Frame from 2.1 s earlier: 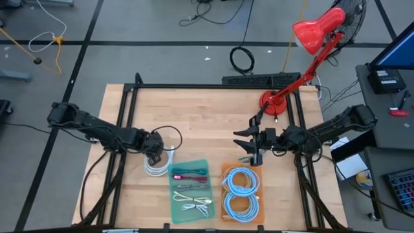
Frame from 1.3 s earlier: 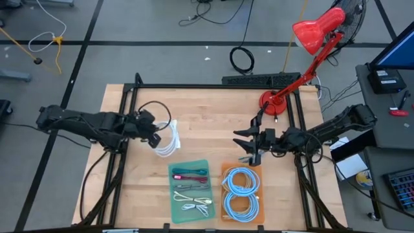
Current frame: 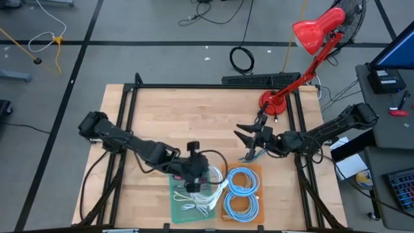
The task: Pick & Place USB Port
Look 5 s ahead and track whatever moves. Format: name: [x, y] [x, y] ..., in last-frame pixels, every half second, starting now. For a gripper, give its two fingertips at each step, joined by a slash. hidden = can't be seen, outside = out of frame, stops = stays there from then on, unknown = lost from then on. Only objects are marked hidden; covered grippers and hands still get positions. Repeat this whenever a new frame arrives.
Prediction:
coiled white cable: [208, 188] [207, 142] [206, 126] [202, 118] [200, 108] [200, 109] [196, 124] [195, 131] [196, 130] stops
robot's left gripper: [210, 166]/[210, 167] [199, 125]/[200, 126] [195, 113]/[197, 114] [191, 104]/[192, 104] [188, 95]/[189, 96] [187, 93]/[188, 94] [187, 109]/[188, 110] [184, 114]/[185, 115] [184, 114]/[185, 115] [184, 114]/[186, 115] [186, 116]/[188, 117]
robot's right gripper: [234, 129]/[236, 125] [234, 128]/[236, 124] [228, 123]/[232, 117] [212, 121]/[222, 114] [214, 122]/[225, 115] [207, 128]/[217, 119] [211, 142]/[220, 131] [207, 146]/[213, 134] [204, 147]/[210, 134] [202, 144]/[207, 132] [201, 140]/[205, 131]

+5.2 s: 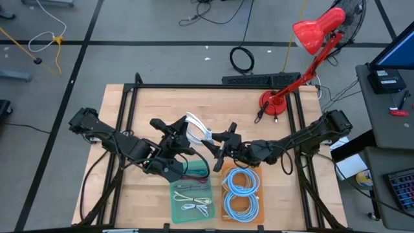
coiled white cable: [199, 129] [197, 125] [199, 170] [217, 198] [226, 199] [236, 201] [241, 206] stops
robot's left gripper: [186, 116]/[188, 117] [182, 127]/[185, 130] [165, 128]/[169, 132] [161, 131]/[164, 135] [159, 134]/[162, 138] [160, 137]/[163, 141] stops
robot's right gripper: [202, 138]/[204, 133] [204, 135]/[205, 133] [209, 173]/[209, 171] [231, 216]/[230, 214] [237, 194]/[237, 194] [241, 202]/[241, 202] [248, 207]/[248, 206] [250, 210]/[253, 209] [253, 206]/[257, 205] [252, 202]/[256, 201] [252, 203]/[257, 201]

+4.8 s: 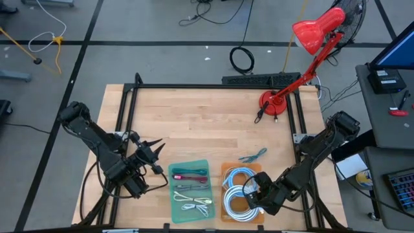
green tray of small cables: [191, 191] [191, 191] [191, 191] [191, 191] [191, 191] [191, 191] [191, 191] [191, 191] [190, 193] [189, 196] [188, 200]
robot's left gripper: [162, 139]/[165, 142] [162, 139]/[165, 142] [162, 139]/[165, 143] [163, 139]/[165, 143] [173, 153]/[174, 157] [175, 147]/[175, 147] [185, 141]/[185, 141] stops
robot's right gripper: [253, 203]/[257, 202] [252, 203]/[256, 201] [249, 204]/[257, 200] [243, 178]/[247, 173] [235, 158]/[238, 152] [222, 137]/[222, 137] [208, 142]/[208, 142] [202, 152]/[202, 152] [205, 158]/[205, 158] [206, 168]/[206, 168] [207, 164]/[207, 164]

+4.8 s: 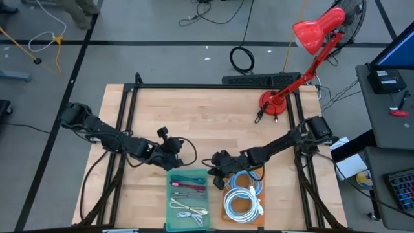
coiled white cable: [243, 205] [243, 205] [243, 207] [244, 212] stops
robot's left gripper: [184, 141]/[184, 141] [184, 142]/[184, 142] [183, 141]/[183, 141] [183, 141]/[183, 141] [183, 141]/[183, 141] [181, 143]/[181, 143] [176, 155]/[176, 155] [167, 136]/[167, 136] [163, 120]/[163, 120] [166, 119]/[166, 119] [167, 117]/[167, 117]
robot's right gripper: [207, 172]/[207, 172] [224, 152]/[224, 152] [227, 160]/[227, 160] [228, 168]/[228, 168] [226, 161]/[226, 161] [238, 206]/[238, 206] [235, 200]/[235, 200] [224, 160]/[224, 160] [241, 120]/[241, 120] [250, 132]/[250, 131] [256, 151]/[256, 145]

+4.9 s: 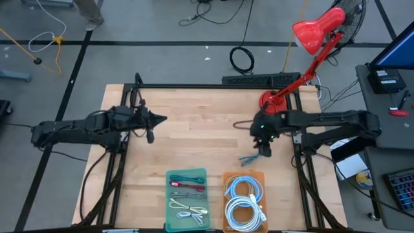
small teal USB cable: [253, 157] [253, 157] [252, 157] [247, 139] [228, 123] [207, 157] [197, 156] [186, 156] [179, 153] [177, 146] [175, 140]
robot's left gripper: [167, 117]/[167, 117] [168, 117]/[168, 117] [168, 118]/[168, 118] [168, 118]/[168, 118] [168, 119]/[168, 119] [167, 120]/[167, 120] [167, 124]/[167, 124] [169, 140]/[169, 140] [175, 141]/[173, 151] [177, 138]/[176, 148] [177, 138]/[176, 146]
robot's right gripper: [252, 146]/[253, 141] [254, 159]/[253, 152] [257, 158]/[257, 151] [253, 146]/[254, 145] [228, 128]/[228, 128] [211, 160]/[211, 160] [200, 178]/[200, 177] [188, 167]/[188, 166] [179, 151]/[179, 151] [179, 145]/[179, 144] [175, 142]/[175, 141]

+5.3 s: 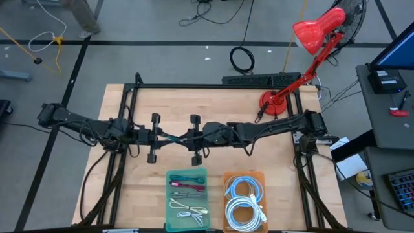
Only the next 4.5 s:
small teal USB cable: [173, 138] [172, 142] [184, 166] [188, 183] [192, 197] [192, 198] [192, 200] stops
robot's left gripper: [177, 137]/[177, 140] [178, 141]/[178, 142] [185, 167]/[185, 168] [194, 186]/[194, 188] [192, 200]/[191, 202] [189, 202]/[189, 203] [192, 201]/[191, 202] [191, 202]/[190, 205] [192, 196]/[191, 202] [181, 161]/[181, 161]
robot's right gripper: [176, 142]/[176, 140] [193, 146]/[193, 139] [227, 121]/[229, 117] [253, 119]/[255, 115] [254, 126]/[255, 122] [251, 128]/[252, 124] [250, 128]/[251, 124] [250, 128]/[251, 124] [250, 128]/[251, 124] [249, 133]/[249, 131]

